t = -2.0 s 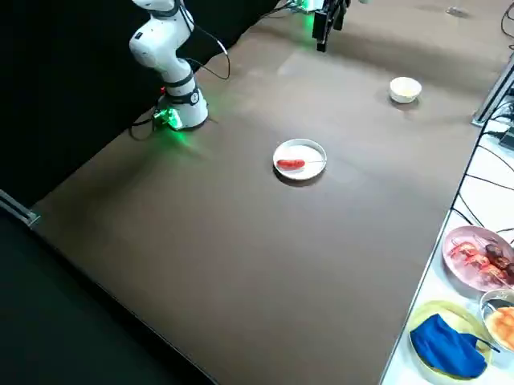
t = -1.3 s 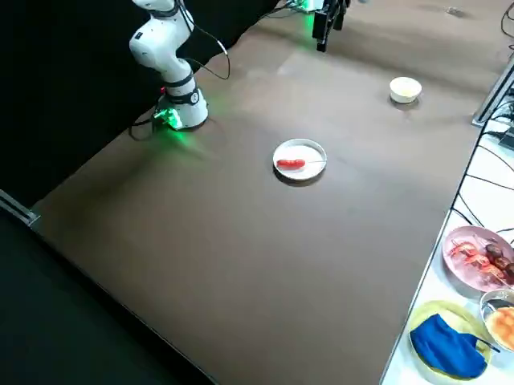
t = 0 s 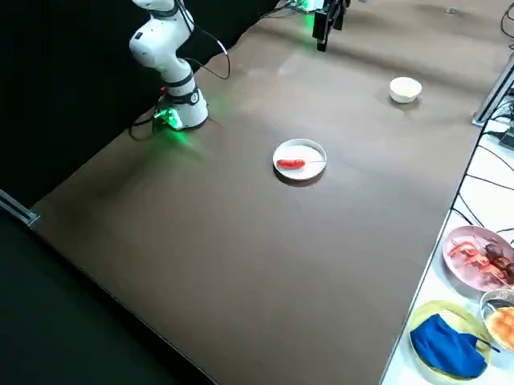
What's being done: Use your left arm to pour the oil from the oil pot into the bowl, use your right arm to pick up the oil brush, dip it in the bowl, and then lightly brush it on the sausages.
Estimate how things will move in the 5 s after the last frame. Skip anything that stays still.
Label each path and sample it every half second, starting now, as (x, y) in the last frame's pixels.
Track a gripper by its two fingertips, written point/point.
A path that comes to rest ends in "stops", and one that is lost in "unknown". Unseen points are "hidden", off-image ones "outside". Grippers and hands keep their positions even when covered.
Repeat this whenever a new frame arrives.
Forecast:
robot's left gripper: outside outside outside outside outside outside outside outside (448, 3)/(466, 0) (451, 4)/(468, 1) (454, 7)/(466, 4)

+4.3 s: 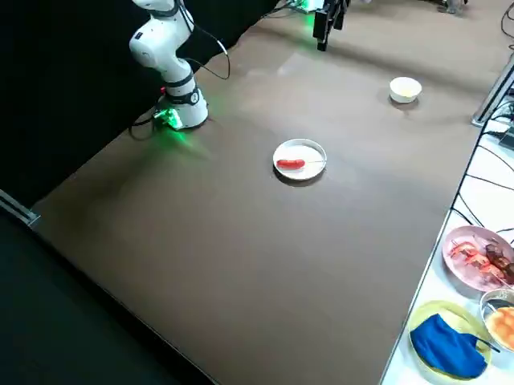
clear oil bottle with white top: (455, 4) (455, 4) (455, 3) (458, 2) (457, 3) (448, 8) (439, 13) (434, 18) (431, 23) (427, 33) (423, 43)
robot's left gripper: (450, 4)/(468, 0) (450, 5)/(467, 2) (455, 8)/(466, 5) (456, 9)/(468, 6) outside (443, 4)/(455, 6) (427, 25)/(439, 28) (421, 34)/(434, 36) (419, 42)/(432, 42) (416, 50)/(429, 49) (418, 60)/(432, 58)

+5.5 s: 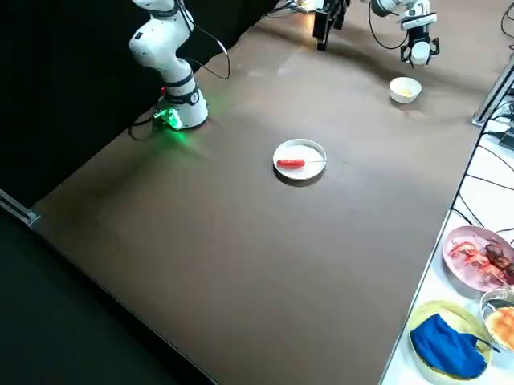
clear oil bottle with white top: (420, 53) (421, 55) (422, 57) (422, 59) (421, 61) (426, 56) (433, 49) (436, 39) (432, 23) (431, 11) (433, 5)
robot's left gripper: (416, 68)/(430, 65) (421, 69)/(435, 65) (422, 70)/(436, 65) (422, 70)/(435, 66) (421, 71)/(435, 67) (421, 72)/(434, 68) (424, 70)/(438, 66) (431, 57)/(445, 53) (421, 44)/(435, 43) (418, 24)/(431, 25) (428, 2)/(440, 4)
robot's right gripper: (323, 50)/(337, 30) (323, 50)/(337, 30) (323, 50)/(337, 30) (323, 49)/(337, 29) (325, 49)/(339, 30) (330, 56)/(344, 36) (340, 62)/(350, 43) (349, 82)/(356, 63) (361, 83)/(367, 64) (365, 79)/(371, 58) (369, 80)/(374, 57)

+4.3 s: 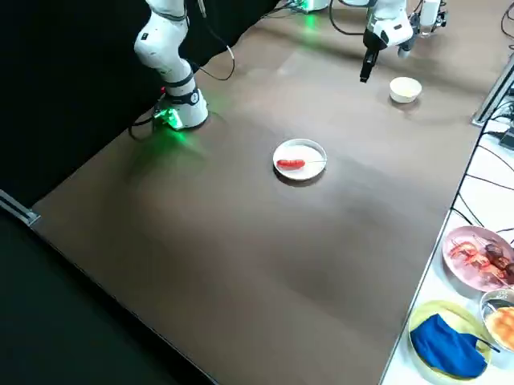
clear oil bottle with white top: (430, 14) (432, 8) (434, 2) (437, 3) (440, 5) stops
robot's left gripper: (421, 32)/(435, 31) (424, 11)/(436, 13) (429, 0)/(440, 2) (432, 3)/(444, 4) (438, 9)/(450, 9) (438, 13)/(449, 12) (437, 14)/(449, 14) (437, 15)/(449, 14) (433, 14)/(452, 13) (433, 6)/(452, 4) outside
robot's right gripper: (364, 81)/(370, 60) (366, 78)/(371, 55) (379, 84)/(382, 62) (388, 93)/(393, 72) (398, 98)/(404, 80) (401, 101)/(406, 87) (407, 102)/(411, 93) (408, 101)/(411, 93) stops

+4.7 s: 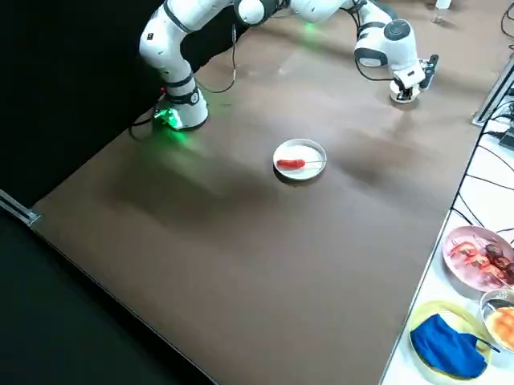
small white bowl: (405, 91) (402, 90) (400, 89) (398, 88) (396, 88) (394, 87) hidden hidden hidden (394, 87) (394, 87)
wooden oil brush: hidden hidden hidden (395, 84) (392, 77) (380, 80) (350, 104) (330, 121) (313, 136) (296, 150) (299, 157)
robot's right gripper: (409, 98)/(410, 95) (411, 96)/(412, 93) (411, 91)/(412, 90) (404, 82)/(404, 81) (404, 70)/(405, 69) (399, 76)/(400, 75) (360, 109)/(361, 108) (344, 124)/(345, 123) (324, 145)/(325, 144) (308, 152)/(308, 152) (311, 161)/(312, 161)

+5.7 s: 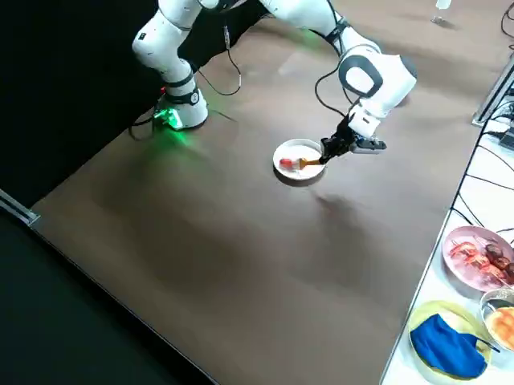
wooden oil brush: (308, 163) (312, 160) (316, 157) (320, 155) (306, 157) (297, 157) (308, 152) (319, 147) (338, 125) (362, 96) (387, 79)
robot's right gripper: (322, 162)/(323, 162) (336, 154)/(337, 154) (340, 149)/(341, 149) (331, 154)/(332, 154) (317, 158)/(318, 157) (311, 158)/(311, 158) (317, 159)/(318, 158) (330, 150)/(331, 149) (352, 125)/(353, 124) (370, 92)/(371, 92) (400, 81)/(401, 80)

